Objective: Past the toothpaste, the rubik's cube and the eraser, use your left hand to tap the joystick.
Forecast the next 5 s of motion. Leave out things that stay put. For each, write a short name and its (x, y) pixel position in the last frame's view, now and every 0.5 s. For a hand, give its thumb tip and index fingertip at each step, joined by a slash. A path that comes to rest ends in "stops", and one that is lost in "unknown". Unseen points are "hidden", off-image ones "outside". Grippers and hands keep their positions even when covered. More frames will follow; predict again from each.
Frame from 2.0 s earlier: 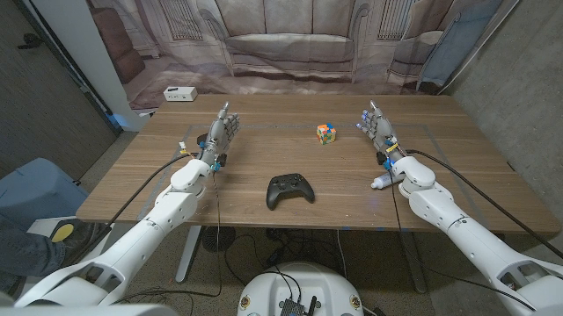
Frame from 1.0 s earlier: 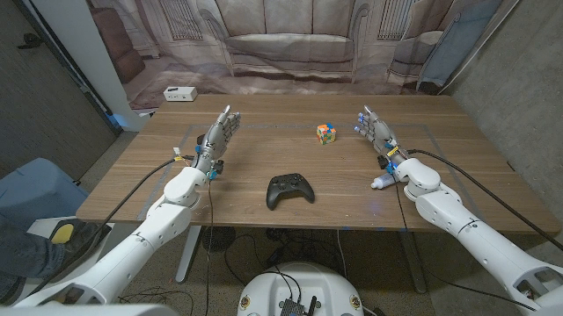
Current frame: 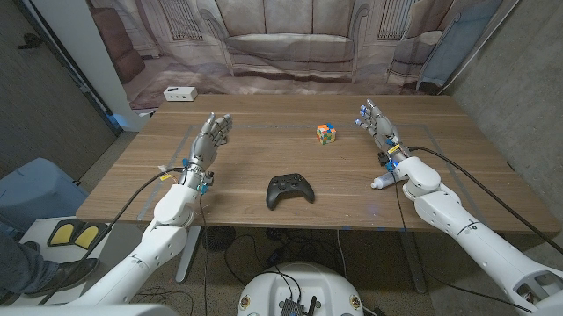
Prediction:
left robot hand: (213, 113)/(229, 116) (205, 118)/(223, 118) (206, 124)/(225, 123) (211, 133)/(230, 130) (219, 141)/(235, 139) (233, 148)/(239, 146) (244, 153)/(245, 146) (255, 157)/(251, 148) (259, 158)/(252, 156) (261, 158)/(251, 161) (268, 159)/(255, 162)

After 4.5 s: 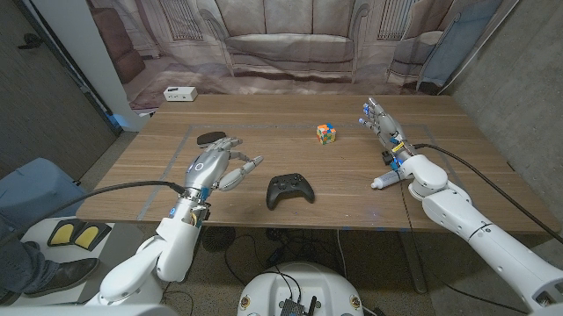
left robot hand: (261, 158)/(251, 161) (268, 159)/(255, 162) (274, 160)/(259, 163) (279, 163)/(262, 164) (283, 168)/(266, 167) (286, 173)/(269, 170) (289, 176)/(272, 172) stops
right robot hand: (370, 98)/(365, 106) (373, 99)/(368, 107) (376, 99)/(370, 108) (378, 99)/(373, 108) (380, 100)/(374, 108) (381, 101)/(375, 109) stops

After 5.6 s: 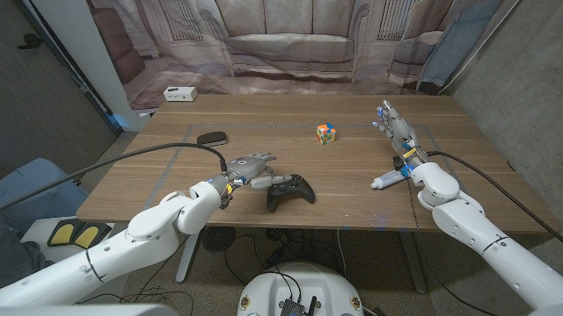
left robot hand: (291, 177)/(274, 175) (292, 177)/(274, 175) (293, 177)/(276, 175) (294, 176)/(276, 175) (294, 176)/(276, 174) (293, 176)/(274, 174) (291, 174)/(273, 172) (290, 172)/(271, 170) (287, 170)/(273, 165) (285, 169)/(275, 158) (283, 167)/(275, 151)

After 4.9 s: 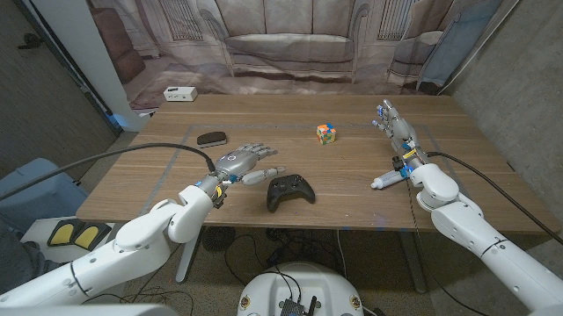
left robot hand: (284, 169)/(276, 152) (280, 162)/(272, 146) (274, 153)/(266, 140) (269, 142)/(261, 134) (261, 131)/(253, 127) (253, 123)/(249, 122) (245, 116)/(247, 117) (238, 109)/(244, 112) (232, 104)/(244, 109) stops

